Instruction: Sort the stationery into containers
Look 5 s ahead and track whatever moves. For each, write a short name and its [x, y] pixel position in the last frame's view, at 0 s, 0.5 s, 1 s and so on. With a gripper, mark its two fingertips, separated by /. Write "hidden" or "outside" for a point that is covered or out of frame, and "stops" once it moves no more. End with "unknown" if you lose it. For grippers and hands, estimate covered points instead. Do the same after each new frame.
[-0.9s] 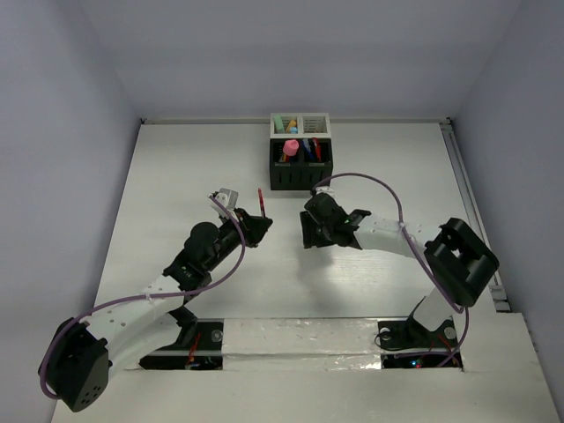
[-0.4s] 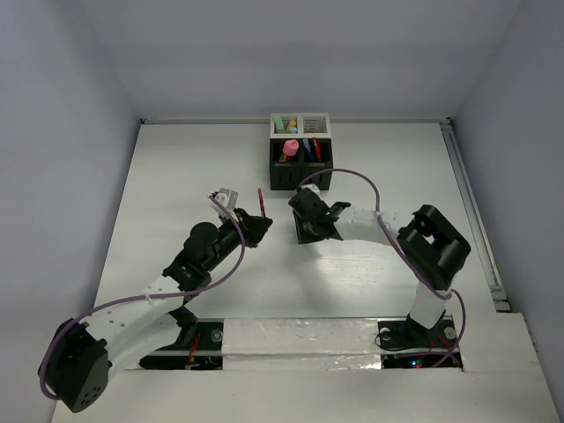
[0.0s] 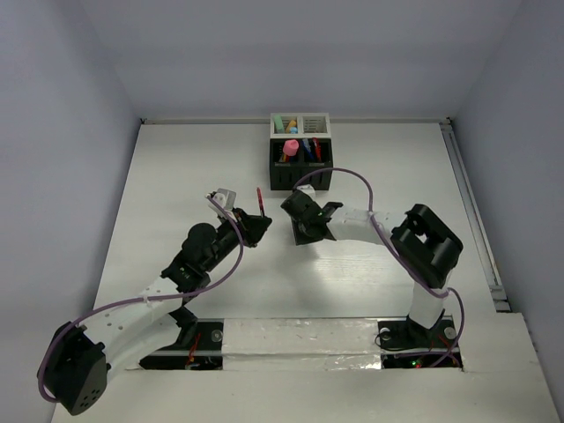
red pen: [262, 207] [266, 210] [278, 218] [281, 218] [280, 217] [278, 216] [276, 216] [277, 219] [280, 223] [287, 228] [292, 228]
clear pen cap: hidden hidden [290, 181] [281, 183] [277, 186] [275, 189] [274, 192] [276, 197] [281, 202] [288, 207] [294, 206]
robot's left gripper: [267, 218]/[268, 218] [269, 219]/[270, 219] [284, 230]/[285, 231] [285, 230]/[285, 230] [283, 228]/[283, 228] [282, 227]/[282, 227] [279, 225]/[279, 226] [280, 230]/[281, 230] [283, 232]/[284, 232] [289, 238]/[289, 239] [297, 237]/[297, 237]
robot's right gripper: [301, 236]/[309, 235] [309, 234]/[310, 234] [295, 171]/[296, 171] [281, 174]/[282, 174] [279, 176]/[281, 176] [276, 181]/[278, 180] [274, 183]/[276, 182] [275, 192]/[277, 191] [278, 195]/[280, 195] [288, 204]/[289, 204] [294, 198]/[295, 198]

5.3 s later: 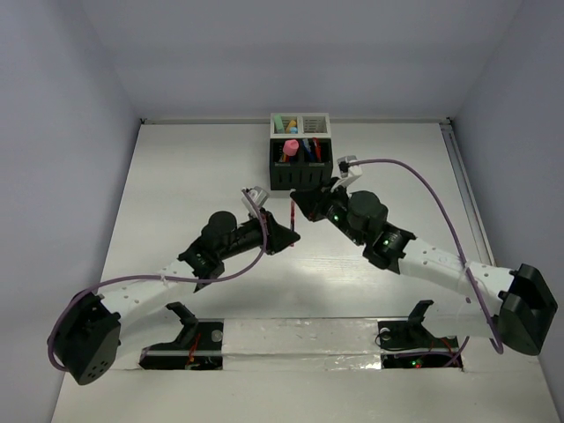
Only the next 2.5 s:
red pen: [293, 223] [304, 194] [314, 160] [320, 146] [321, 152] [322, 152]
clear pen cap: [293, 198] [306, 176] [316, 147] [321, 134] [320, 142] [321, 144]
robot's left gripper: [296, 233]/[297, 234] [287, 225]/[299, 234] [272, 216]/[293, 228] [263, 214]/[286, 224] [261, 213]/[283, 222] [247, 205]/[269, 212]
robot's right gripper: [293, 193]/[294, 192] [308, 161]/[310, 161] [328, 106]/[330, 106] [323, 110]/[325, 110] [309, 119]/[337, 114] [361, 138]/[385, 132]

